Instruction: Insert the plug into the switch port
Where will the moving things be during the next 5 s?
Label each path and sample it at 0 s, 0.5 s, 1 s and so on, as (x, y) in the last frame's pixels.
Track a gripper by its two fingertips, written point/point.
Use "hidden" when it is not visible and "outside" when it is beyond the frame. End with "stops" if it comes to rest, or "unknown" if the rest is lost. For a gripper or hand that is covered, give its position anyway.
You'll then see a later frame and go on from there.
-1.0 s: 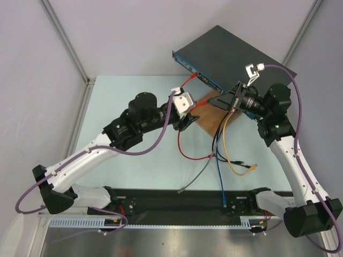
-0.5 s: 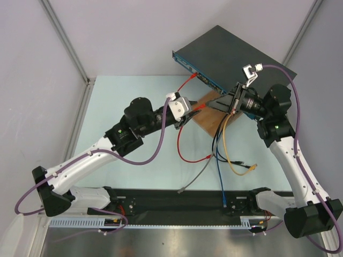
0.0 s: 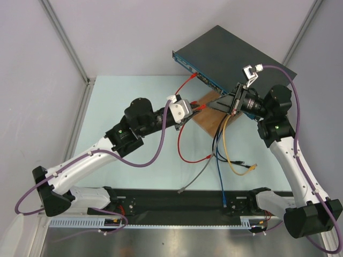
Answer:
red ethernet cable: (178, 143) (176, 142) (191, 149) (219, 148) (218, 147) (219, 145) stops
robot's left gripper: (200, 107)/(201, 110) (202, 109)/(202, 109) (214, 121)/(214, 121) (241, 122)/(241, 122) (234, 118)/(234, 118) (235, 114)/(235, 114) (236, 114)/(236, 114) (237, 114)/(237, 114) (238, 110)/(238, 110) stops
robot's right gripper: (207, 104)/(207, 104) (208, 104)/(208, 104) (248, 88)/(254, 92) (277, 95)/(282, 106) (259, 103)/(263, 112) (256, 102)/(259, 109) stops

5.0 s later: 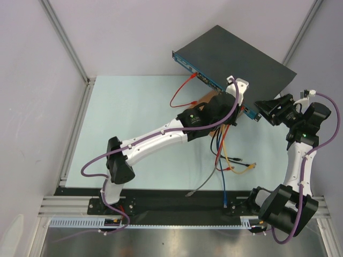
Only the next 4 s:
robot's left gripper: (238, 110)/(238, 110) (236, 113)/(236, 113) (237, 114)/(237, 114) (238, 113)/(238, 113) (238, 112)/(240, 113) (225, 112)/(233, 119) (173, 94)/(189, 103) (125, 91)/(143, 93) (116, 106)/(136, 112)
robot's right gripper: (256, 102)/(258, 109) (256, 102)/(258, 109) (256, 102)/(258, 109) (255, 102)/(258, 109) (255, 102)/(258, 109) (262, 104)/(263, 110) (282, 90)/(290, 96) (228, 97)/(243, 92) (232, 106)/(250, 99)

